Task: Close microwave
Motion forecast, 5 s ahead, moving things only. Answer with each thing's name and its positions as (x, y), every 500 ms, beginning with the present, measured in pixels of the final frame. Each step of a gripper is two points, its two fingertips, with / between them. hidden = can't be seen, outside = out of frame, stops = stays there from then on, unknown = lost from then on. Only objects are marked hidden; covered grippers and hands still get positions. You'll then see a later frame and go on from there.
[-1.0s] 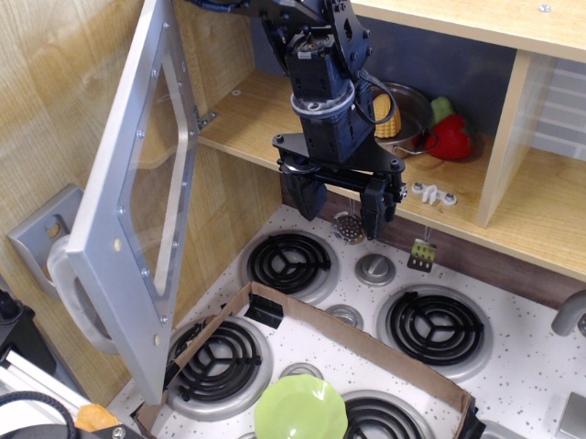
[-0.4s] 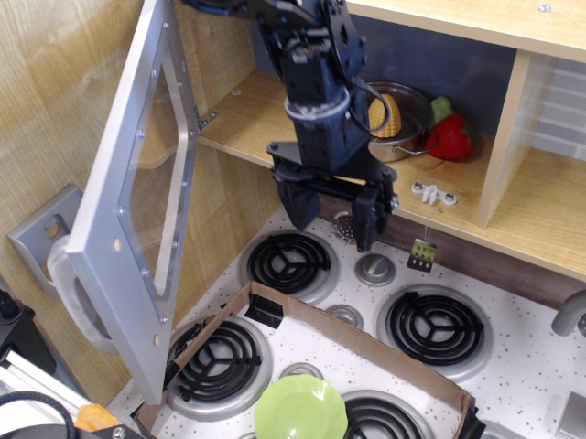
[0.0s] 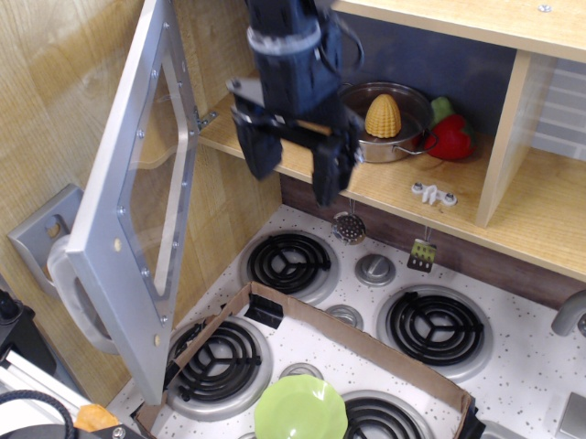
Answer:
grey microwave door: (145, 189) (145, 189) (145, 189) (145, 189) (145, 189) (188, 183) (256, 172) (298, 149) (338, 119) (345, 108) (345, 108)
black robot gripper: (262, 177)/(325, 203) (176, 102)/(236, 139) (107, 60)/(154, 107) (56, 64)/(90, 113) (40, 119)/(73, 166) (94, 165)/(128, 204) (178, 187)/(217, 219) (231, 161)/(273, 191) (280, 136)/(321, 166) (291, 128)/(330, 159) (287, 153)/(330, 184)

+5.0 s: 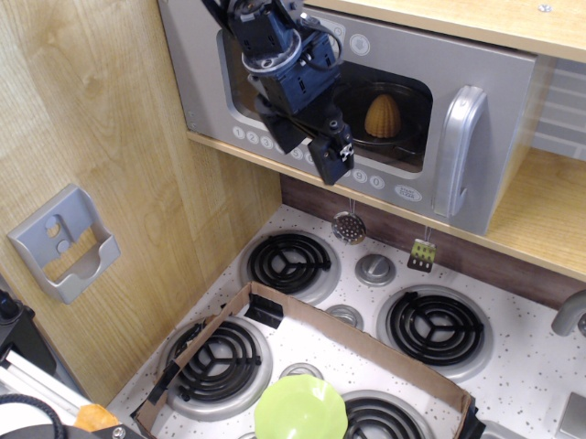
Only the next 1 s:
black robot gripper: (287, 153)/(330, 184) (268, 179)/(321, 205) (267, 186)/(322, 211)

